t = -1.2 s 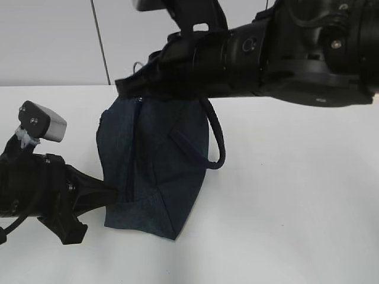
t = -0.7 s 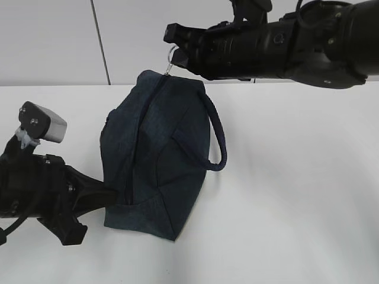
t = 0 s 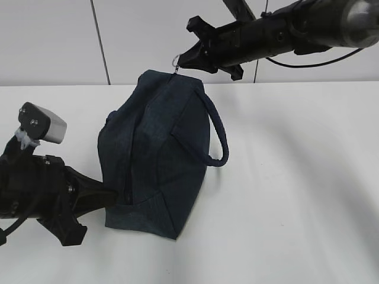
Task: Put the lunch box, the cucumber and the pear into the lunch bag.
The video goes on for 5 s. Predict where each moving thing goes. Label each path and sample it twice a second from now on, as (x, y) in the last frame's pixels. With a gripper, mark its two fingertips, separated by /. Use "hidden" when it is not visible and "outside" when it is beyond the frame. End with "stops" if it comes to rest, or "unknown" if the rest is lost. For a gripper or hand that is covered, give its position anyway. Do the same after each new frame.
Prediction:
robot's left gripper: (120, 197)/(120, 197) (119, 197)/(120, 197) (119, 197)/(119, 197) (113, 193)/(122, 204) (80, 173)/(99, 183) (77, 169)/(95, 181) (78, 171)/(94, 181) (81, 168)/(93, 174) (83, 169)/(95, 175) (91, 173)/(102, 180) (97, 177)/(107, 184)
robot's right gripper: (183, 59)/(183, 59) (185, 79)/(185, 79) (186, 89)/(186, 89) (181, 61)/(195, 76) (176, 17)/(188, 35) (171, 12)/(179, 27) (179, 3)/(187, 13) (192, 8)/(201, 14) (217, 34)/(226, 31) (251, 64)/(261, 59) (225, 29)/(235, 28)

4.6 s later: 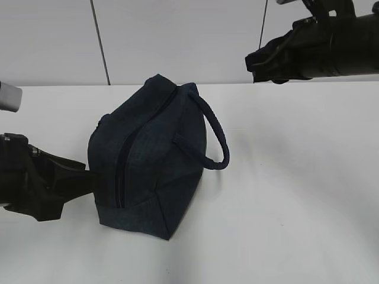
robot's left gripper: (92, 174)/(103, 181) (98, 177)/(107, 184) (101, 180)/(110, 187) (102, 181)/(110, 188) (103, 182)/(111, 189) (76, 165)/(76, 167) outside outside stops
robot's right gripper: (248, 62)/(257, 57) (222, 32)/(232, 30) (266, 52)/(276, 48) (363, 73)/(372, 70) outside outside stops

